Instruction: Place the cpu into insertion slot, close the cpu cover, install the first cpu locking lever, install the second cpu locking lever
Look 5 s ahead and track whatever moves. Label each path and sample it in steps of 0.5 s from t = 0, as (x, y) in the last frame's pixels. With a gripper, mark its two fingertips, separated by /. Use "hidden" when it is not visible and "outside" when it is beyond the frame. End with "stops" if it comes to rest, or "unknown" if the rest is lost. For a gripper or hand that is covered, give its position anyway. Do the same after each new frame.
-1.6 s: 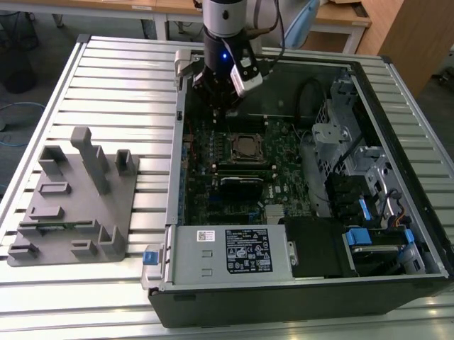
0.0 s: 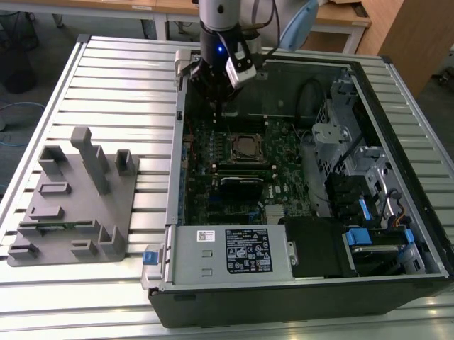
metal cpu locking lever: (228, 125) (228, 125) (228, 125) (228, 125) (228, 125) (231, 124) (238, 125) (243, 126) stops
black robot gripper: (217, 123)/(220, 123) (217, 122)/(220, 122) (217, 122)/(219, 122) (216, 122)/(219, 122) (220, 122)/(223, 122) (225, 122)/(228, 122) (229, 122)/(232, 122) (231, 122)/(234, 122) stops

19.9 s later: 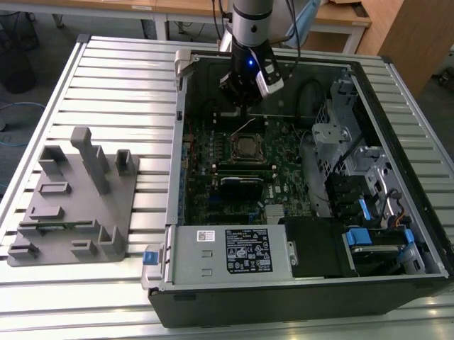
black robot gripper: (241, 121)/(244, 121) (242, 122)/(244, 122) (242, 123)/(245, 123) (242, 123)/(245, 123) (244, 124)/(247, 124) (246, 124)/(249, 124) (247, 125)/(249, 125) stops

